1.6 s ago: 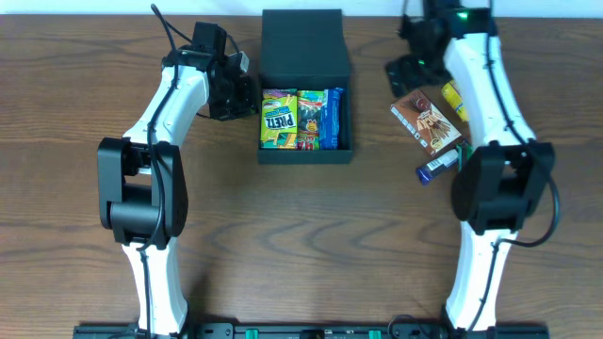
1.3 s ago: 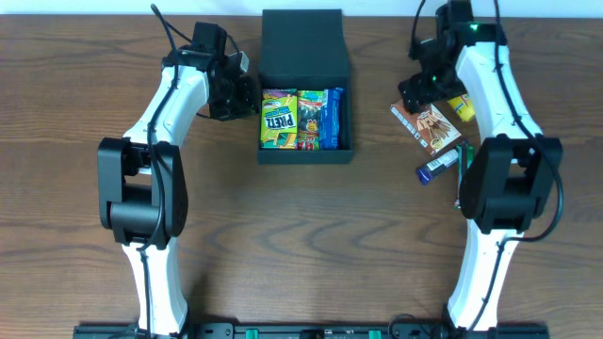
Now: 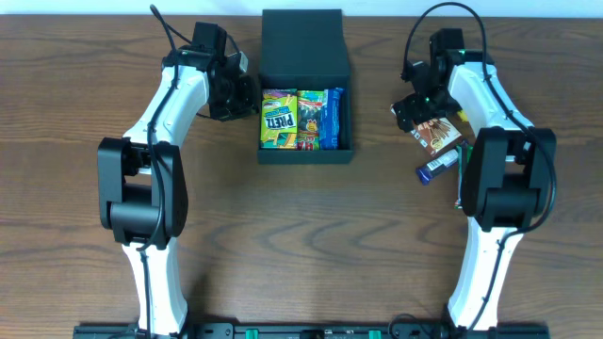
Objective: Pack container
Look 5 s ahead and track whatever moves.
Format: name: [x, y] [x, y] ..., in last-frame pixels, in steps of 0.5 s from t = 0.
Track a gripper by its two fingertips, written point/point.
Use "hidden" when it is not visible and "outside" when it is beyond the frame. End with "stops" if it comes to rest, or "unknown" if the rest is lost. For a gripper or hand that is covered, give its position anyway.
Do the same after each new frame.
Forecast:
brown Pocky box: [426, 121] [424, 121] [417, 115] [385, 84] [317, 95] [290, 111] [307, 116] stops
left gripper: [254, 110]/[254, 105] [254, 110]/[254, 105] [249, 111]/[249, 106] [223, 117]/[223, 111] [219, 118]/[219, 113] [220, 121]/[220, 115] [220, 121]/[220, 115] [222, 120]/[222, 114] [232, 118]/[232, 112] [248, 114]/[248, 108] [255, 113]/[255, 107]
right gripper: [403, 128]/[437, 106] [405, 125]/[437, 108] [401, 116]/[430, 104] [368, 85]/[400, 76] [299, 93]/[334, 90] [266, 102]/[306, 105] [269, 98]/[318, 100] [323, 83]/[359, 87] [324, 105]/[356, 106] [325, 109]/[347, 110] [317, 113]/[335, 113]

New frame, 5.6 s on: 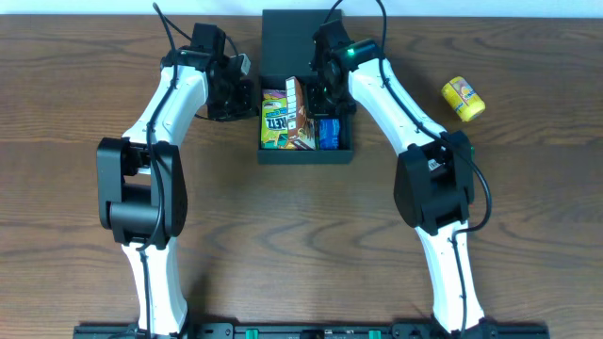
brown Pocky box: [300, 114] [301, 115] [303, 116] [303, 116] [303, 116] [303, 116] [302, 115] [299, 113] [297, 111] [292, 110] [286, 111]
right gripper: [314, 115]/[328, 115] [310, 110]/[323, 110] [314, 103]/[327, 103] [325, 100]/[338, 100] [328, 108]/[340, 108] [328, 116]/[339, 116] [323, 119]/[335, 119] [318, 119]/[329, 119] [315, 116]/[327, 116] [312, 114]/[323, 114] [308, 112]/[319, 112]

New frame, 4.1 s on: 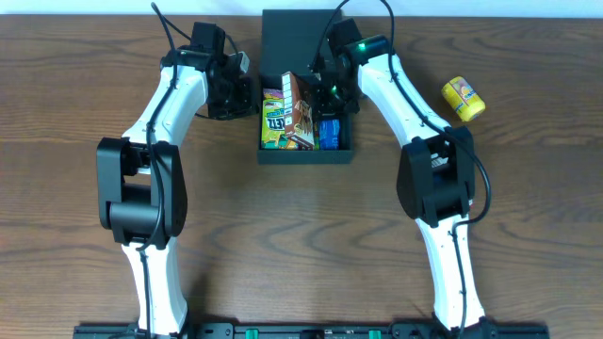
brown Pocky box: [297, 110] [291, 111] [285, 111] [280, 111] stops
right gripper: [315, 115]/[326, 115] [311, 114]/[322, 114] [307, 112]/[318, 112] [304, 111]/[314, 111] [299, 106]/[309, 107] [287, 104]/[296, 106] [278, 109]/[287, 111] [278, 111]/[287, 113] [278, 112]/[287, 115] [319, 104]/[338, 111] [387, 89]/[421, 103]

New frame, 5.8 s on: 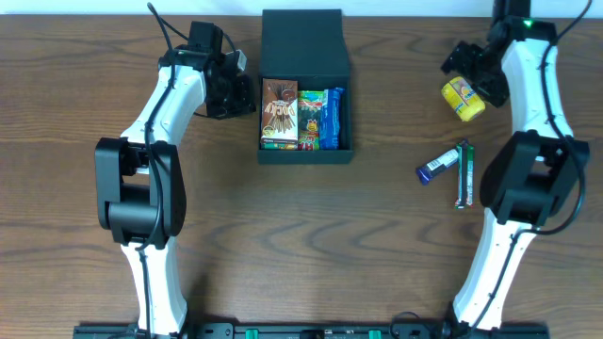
right gripper: [446, 71]/[495, 104] [445, 66]/[493, 104] [446, 71]/[490, 111] [445, 74]/[487, 115] [445, 76]/[487, 110] [449, 74]/[497, 91] [452, 88]/[493, 83] [452, 95]/[486, 85] [451, 97]/[480, 89] [447, 99]/[473, 93] [442, 101]/[467, 96]

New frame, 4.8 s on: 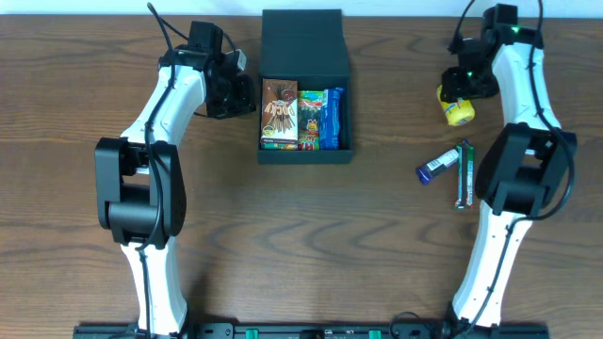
yellow Mentos bottle: [455, 104] [450, 105] [446, 107] [432, 98] [412, 81] [357, 95] [334, 110] [331, 126] stops
right gripper: [444, 100]/[469, 95] [437, 104]/[464, 99] [431, 108]/[459, 103] [416, 99]/[445, 94] [396, 82]/[426, 77] [341, 89]/[372, 89] [318, 102]/[349, 103] [314, 111]/[347, 113] [315, 115]/[349, 116] [323, 115]/[348, 116] [328, 120]/[346, 120]

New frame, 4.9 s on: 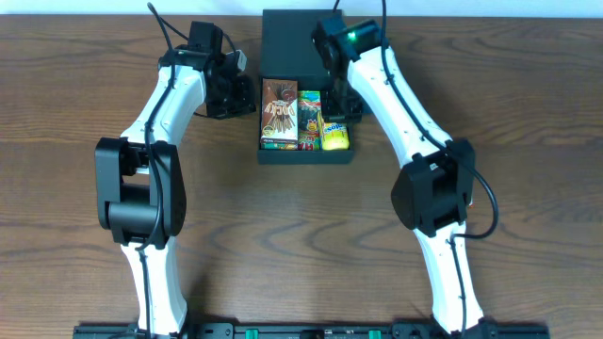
yellow Mentos bottle: [334, 130] [326, 130] [318, 131] [312, 131] stops
right gripper: [328, 120]/[347, 120] [327, 120]/[343, 120] [325, 120]/[340, 120] [323, 123]/[336, 123] [316, 136]/[328, 136] [312, 125]/[324, 125] [396, 95]/[420, 97] [440, 121]/[472, 127] [447, 137]/[479, 142] [449, 146]/[479, 150] [451, 153]/[477, 156]

